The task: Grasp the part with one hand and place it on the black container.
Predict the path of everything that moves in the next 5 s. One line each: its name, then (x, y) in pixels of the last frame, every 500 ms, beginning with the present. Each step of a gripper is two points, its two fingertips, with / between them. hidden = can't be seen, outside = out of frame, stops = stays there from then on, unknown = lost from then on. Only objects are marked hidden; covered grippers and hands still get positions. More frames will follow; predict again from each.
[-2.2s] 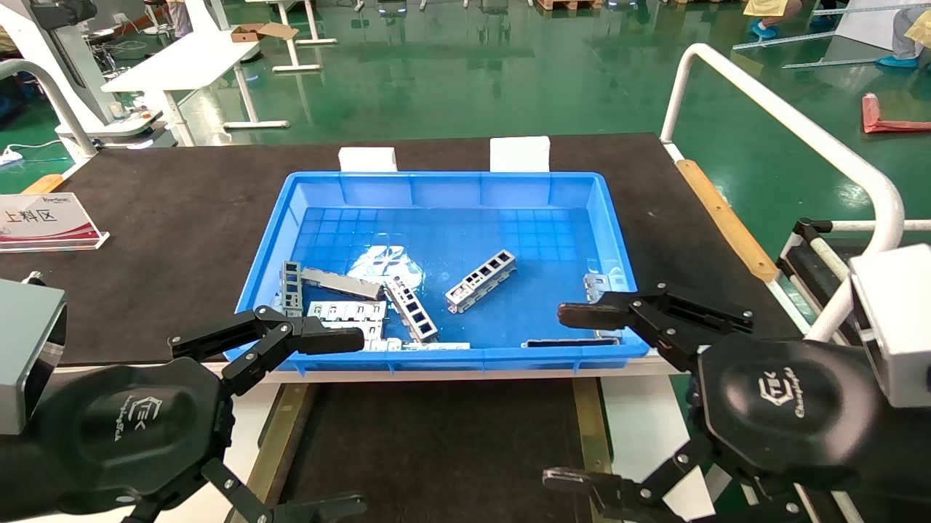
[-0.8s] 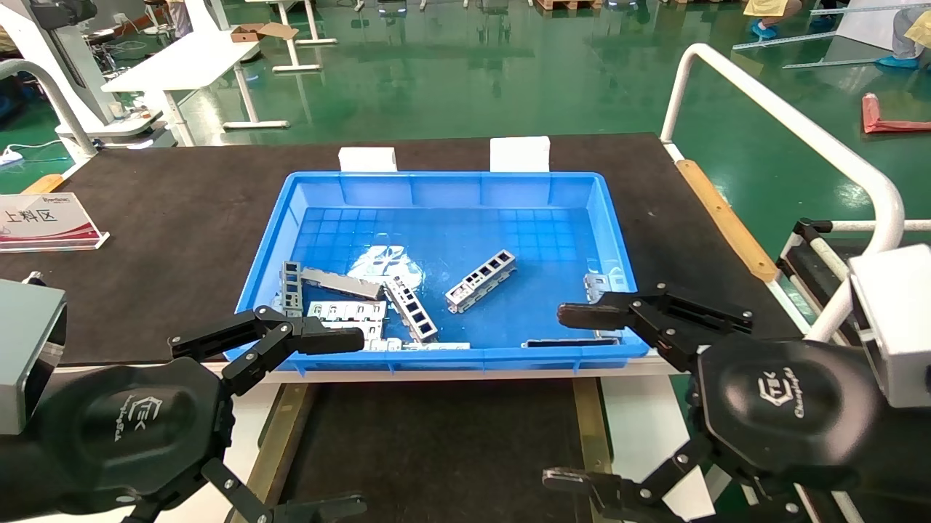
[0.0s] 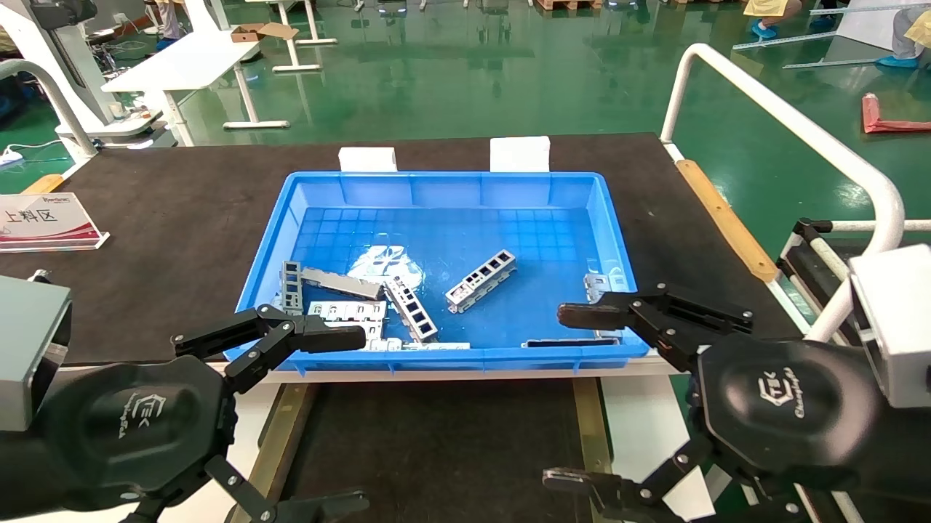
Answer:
silver slotted metal part: (480, 280) (480, 280) (480, 280) (480, 280) (480, 280) (480, 280) (480, 280) (481, 280) (481, 280) (482, 280) (519, 273)
robot's left gripper: (314, 476)/(322, 341) (375, 407)/(366, 304) (430, 332)/(406, 261) (470, 279)/(438, 231) (488, 263)/(453, 225) (488, 272)/(451, 239) (489, 290)/(452, 259) (491, 294)/(457, 267) (485, 293)/(463, 275) (485, 278)/(476, 270) (513, 262)/(506, 254)
robot's right gripper: (565, 457)/(571, 331) (565, 457)/(571, 331) (565, 457)/(571, 331) (565, 457)/(571, 331) (565, 457)/(571, 331) (565, 457)/(571, 331) (565, 457)/(571, 331) (559, 448)/(566, 336) (547, 422)/(553, 353) (543, 397)/(545, 374) (543, 388)/(543, 382)

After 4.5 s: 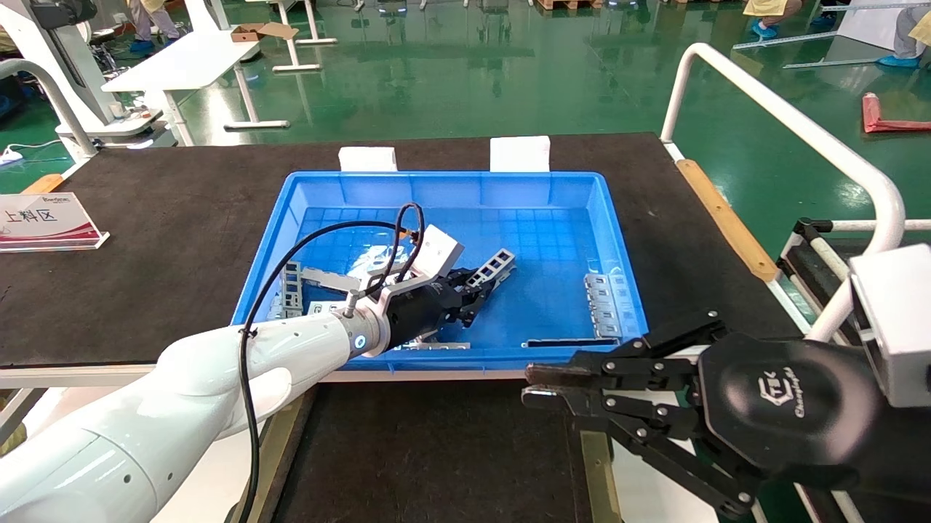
silver slotted metal part: (482, 280) (519, 273) (556, 302) (553, 420) (519, 459) (492, 433) (471, 410) (468, 421) (470, 430) (471, 437) (474, 440)
robot's left gripper: (485, 278)/(476, 270) (513, 262)/(506, 254) (544, 303)/(538, 290) (540, 433)/(534, 418) (510, 469)/(502, 458) (490, 426)/(481, 421) (471, 410)/(461, 407) (467, 422)/(458, 421) (467, 437)/(458, 437) (466, 438)/(455, 438) (474, 428)/(452, 428)

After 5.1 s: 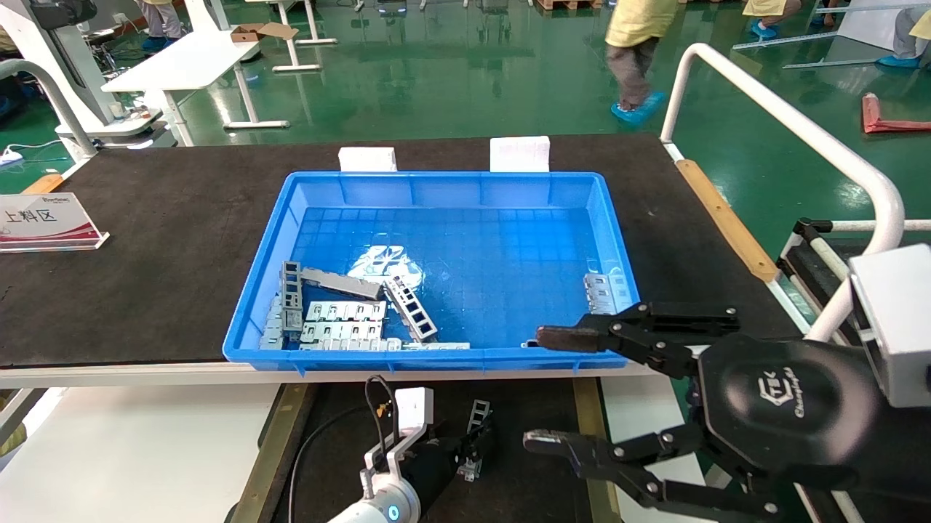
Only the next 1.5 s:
robot's left gripper: (475, 425)/(450, 424) (488, 426)/(448, 417) (478, 459)/(436, 435) (451, 487)/(414, 445)
robot's right gripper: (545, 415)/(550, 359) (556, 442)/(563, 339) (564, 456)/(571, 331) (565, 457)/(571, 331)

